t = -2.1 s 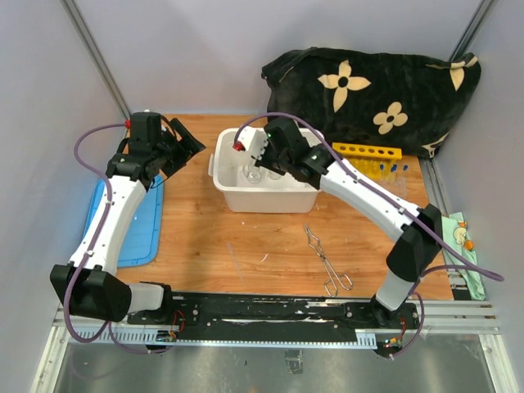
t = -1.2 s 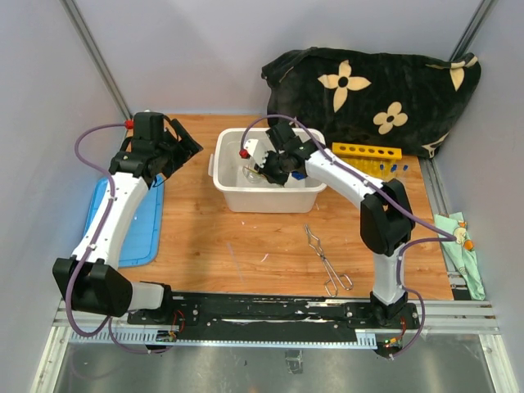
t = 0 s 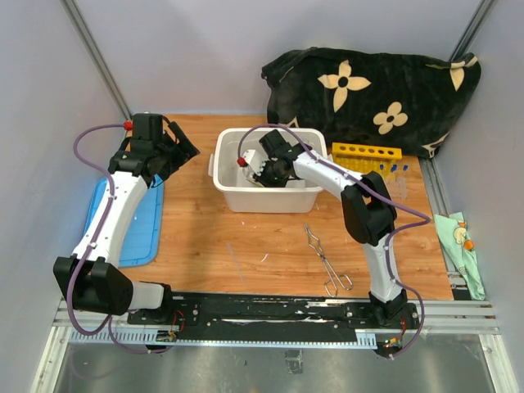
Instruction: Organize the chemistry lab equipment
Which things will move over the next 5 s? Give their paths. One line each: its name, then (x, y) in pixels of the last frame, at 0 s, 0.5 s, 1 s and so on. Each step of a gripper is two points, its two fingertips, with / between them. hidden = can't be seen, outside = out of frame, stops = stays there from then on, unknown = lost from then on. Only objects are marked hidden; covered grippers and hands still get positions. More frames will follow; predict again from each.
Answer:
robot's right gripper: (270, 193)/(271, 192) (272, 196)/(272, 194) (271, 197)/(273, 193) (271, 173)/(274, 168) (245, 198)/(255, 186) (241, 249)/(248, 241) (233, 271)/(239, 263) (233, 273)/(239, 265) (237, 267)/(238, 266) (248, 234)/(249, 234) (281, 167)/(282, 166)

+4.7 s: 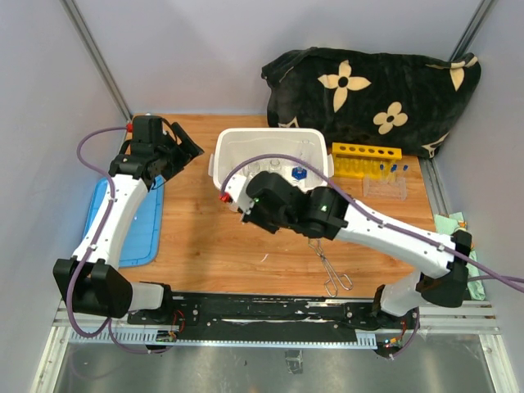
clear plastic pipette: hidden hidden (264, 168) (260, 180) (263, 182) hidden hidden hidden hidden hidden hidden
robot's left gripper: (183, 167)/(201, 150) (187, 163)/(204, 146) (187, 166)/(204, 149) (184, 163)/(202, 146) (184, 163)/(203, 147) (183, 163)/(202, 147) (181, 163)/(201, 146) (186, 148)/(205, 134) (274, 185)/(288, 190) (297, 221)/(297, 221) (330, 245)/(330, 245)
robot's right gripper: (257, 215)/(257, 214) (281, 162)/(281, 161) (266, 175)/(266, 174) (265, 185)/(265, 185) (269, 188)/(269, 187) (272, 186)/(273, 184) (270, 187)/(276, 180) (282, 147)/(290, 138) (350, 160)/(352, 159) (390, 185)/(391, 185) (406, 196)/(407, 196)

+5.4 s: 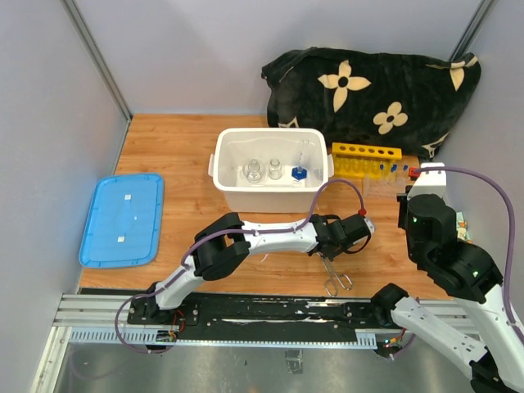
metal crucible tongs: (327, 264) (322, 264) (312, 263) (312, 261) (312, 261) (312, 261) (312, 261) (312, 261) (312, 261) (311, 261) (303, 261)
robot's left gripper: (329, 248)/(329, 248) (311, 246)/(311, 246) (292, 254)/(293, 254) (267, 236)/(284, 249) (242, 266)/(258, 279) (258, 268)/(274, 268) (249, 283)/(259, 276) (267, 275)/(276, 269) (274, 275)/(278, 272) (273, 272)/(277, 270) (270, 269)/(271, 269)
robot's right gripper: (412, 197)/(413, 197) (413, 199)/(414, 199) (407, 200)/(408, 200) (386, 196)/(387, 195) (375, 209)/(376, 209) (370, 217)/(371, 217) (357, 230)/(357, 230) (353, 231)/(354, 231) stops

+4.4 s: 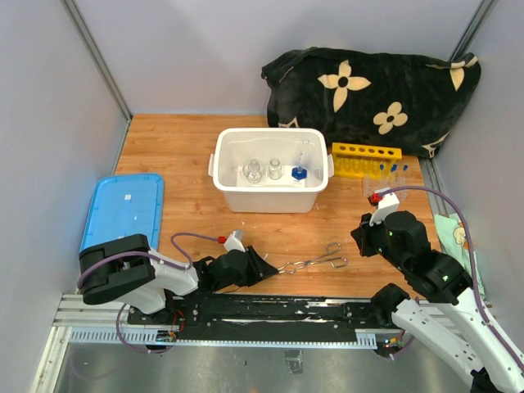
metal crucible tongs: (312, 261) (304, 261) (295, 261) (286, 260) (277, 259) (277, 259) (277, 259) (277, 259) (277, 258) (280, 254) (285, 209)
robot's left gripper: (273, 273)/(277, 270) (272, 270)/(273, 269) (265, 258)/(266, 258) (247, 257)/(248, 257) (240, 257)/(241, 257) (240, 257)/(241, 257) (241, 257)/(241, 257) (240, 257)/(241, 257) (239, 256)/(241, 256) (221, 254)/(244, 247) (205, 229)/(229, 221)
robot's right gripper: (353, 231)/(353, 231) (351, 232)/(352, 232) (335, 239)/(339, 236) (309, 250)/(312, 245) (290, 251)/(294, 243) (276, 260)/(279, 246) (272, 268)/(274, 254) (271, 262)/(272, 257) (272, 261)/(272, 257) (276, 257)/(276, 253) (282, 209)/(284, 205)

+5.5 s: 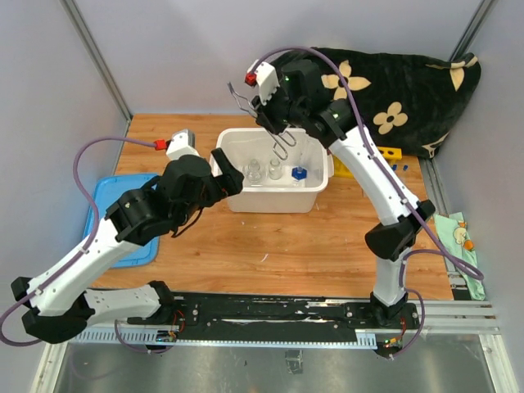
metal crucible tongs: (266, 124) (275, 149) (274, 162) (270, 179) (268, 182) (272, 182) (273, 182) stops
robot's left gripper: (210, 184)/(241, 173) (184, 151)/(210, 132) (191, 139)/(212, 120) (192, 139)/(210, 118) (193, 143)/(211, 123) (192, 143)/(211, 123) (194, 144)/(212, 124) (194, 144)/(212, 124) (190, 146)/(207, 126) stops
robot's right gripper: (258, 121)/(260, 119) (273, 160)/(275, 158) (270, 161)/(271, 158) (269, 185)/(269, 182) (266, 189)/(266, 186) (270, 187)/(271, 184) (273, 183)/(273, 180) (272, 184)/(273, 182) (272, 189)/(273, 187) (273, 191)/(274, 186) (272, 184)/(274, 178)

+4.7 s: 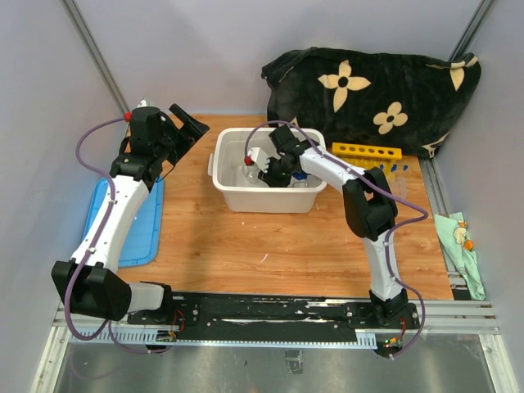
blue plastic lid: (123, 220) (123, 220) (123, 220) (123, 220) (123, 220) (123, 220) (123, 221) (132, 215) (153, 188) (165, 146) (166, 109)
robot's left gripper: (189, 147)/(207, 127) (189, 148)/(207, 128) (185, 163)/(206, 144) (167, 186)/(189, 172) (150, 204)/(168, 196) (149, 198)/(164, 192) (157, 192)/(166, 189) (165, 191)/(165, 191) (163, 124)/(163, 124) (169, 99)/(169, 99) (150, 54)/(150, 54)
robot's right gripper: (272, 191)/(274, 185) (273, 179)/(274, 172) (281, 162)/(284, 154) (295, 142)/(299, 137) (302, 158)/(306, 153) (305, 160)/(309, 155) (304, 163)/(308, 158) (307, 165)/(312, 160) (308, 166)/(312, 161) (305, 163)/(310, 158) (281, 170)/(292, 159)

